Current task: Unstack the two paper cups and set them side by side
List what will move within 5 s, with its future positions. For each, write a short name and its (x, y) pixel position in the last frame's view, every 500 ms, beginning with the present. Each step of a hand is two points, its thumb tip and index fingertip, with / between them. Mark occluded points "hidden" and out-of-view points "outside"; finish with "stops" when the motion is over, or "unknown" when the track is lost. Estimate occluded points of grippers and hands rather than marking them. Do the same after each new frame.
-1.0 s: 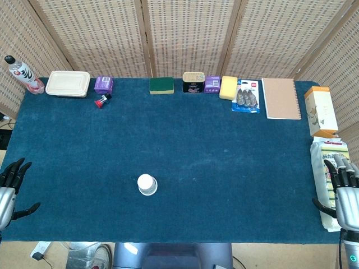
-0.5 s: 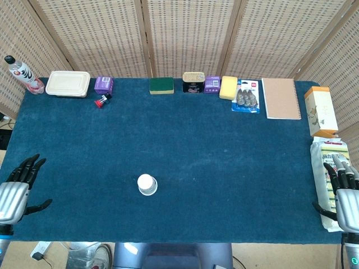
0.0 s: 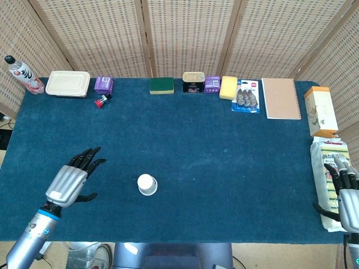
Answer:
white paper cup: (147, 184) (147, 184) (147, 184) (147, 184) (147, 184) (147, 185) (146, 182) (142, 177) (129, 172) (118, 177) (123, 180)
left robot hand: (96, 194)/(105, 160) (127, 193)/(138, 164) (134, 194)/(145, 169) (139, 192)/(148, 172) (141, 191)/(150, 173) (141, 190)/(149, 173) (139, 188)/(147, 170) (133, 184)/(141, 165) (119, 179)/(125, 160) (109, 182)/(114, 164) (115, 186)/(121, 168)

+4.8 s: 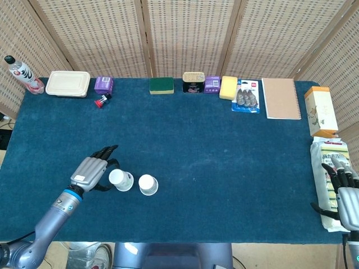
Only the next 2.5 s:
white paper cup: (121, 180) (126, 180) (128, 180) stops
left robot hand: (113, 186)/(119, 168) (118, 186)/(124, 168) (120, 186)/(127, 168) (122, 187)/(129, 169) (122, 186)/(130, 165) (116, 184)/(125, 151)

